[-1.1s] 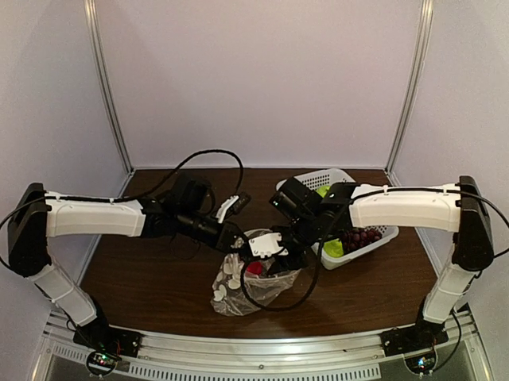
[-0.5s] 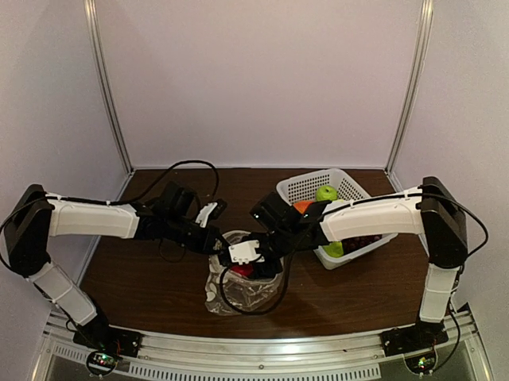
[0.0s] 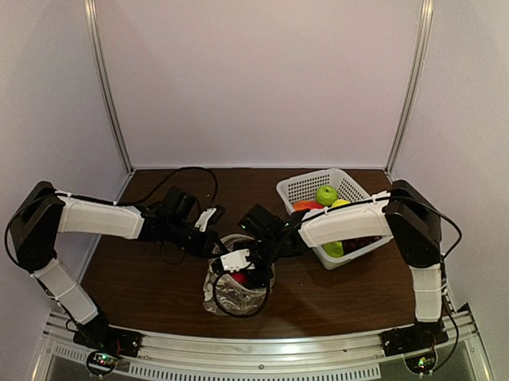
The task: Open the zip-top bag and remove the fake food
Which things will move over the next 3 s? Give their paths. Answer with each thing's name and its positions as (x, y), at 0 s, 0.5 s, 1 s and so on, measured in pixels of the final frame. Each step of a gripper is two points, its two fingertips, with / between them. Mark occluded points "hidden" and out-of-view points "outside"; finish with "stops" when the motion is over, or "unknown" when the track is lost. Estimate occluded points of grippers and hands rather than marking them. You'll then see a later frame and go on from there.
clear zip-top bag: (237, 276) (242, 277) (244, 274) (248, 268) (250, 262) stops
red fake apple: (239, 275) (239, 264) (252, 237) (293, 204) (323, 200) (319, 217) (321, 219)
left gripper: (224, 252)/(222, 254) (224, 253)/(222, 256) (228, 251)/(227, 253) (232, 246)/(230, 248) (233, 241)/(232, 243) stops
right gripper: (242, 286)/(234, 268) (243, 275)/(236, 256) (251, 254)/(247, 230) (288, 223)/(287, 198) (318, 215)/(318, 193) (314, 227)/(313, 208) (314, 225)/(313, 205)

